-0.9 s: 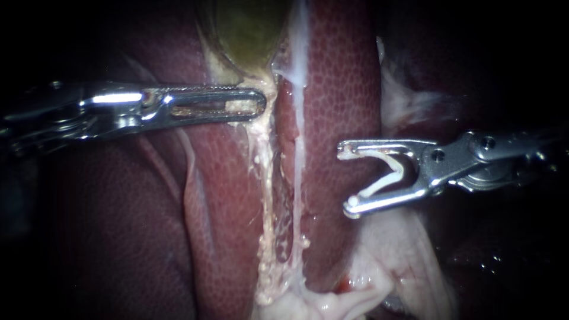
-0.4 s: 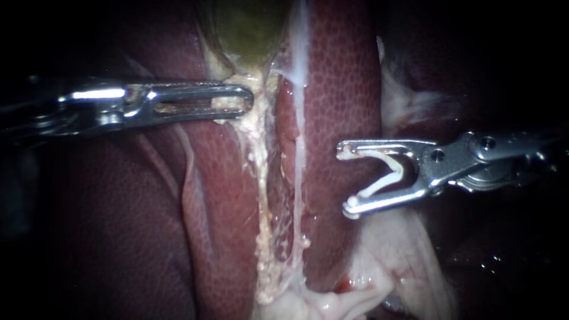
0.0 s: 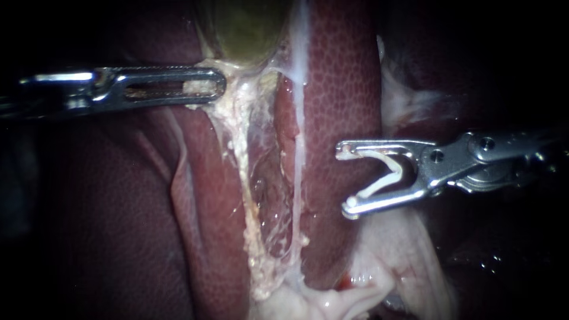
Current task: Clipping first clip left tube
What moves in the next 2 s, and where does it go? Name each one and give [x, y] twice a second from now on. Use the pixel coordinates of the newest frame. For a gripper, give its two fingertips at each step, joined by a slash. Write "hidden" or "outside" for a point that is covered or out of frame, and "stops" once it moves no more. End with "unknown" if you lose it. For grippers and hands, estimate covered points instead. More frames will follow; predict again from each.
white surgical clip: [377, 173] [332, 189] [286, 198] [268, 206] [257, 230]
right gripper: [337, 148]/[343, 213] [295, 162]/[300, 223] [256, 174]/[254, 229] [240, 181]/[237, 234] [225, 208]/[228, 260]

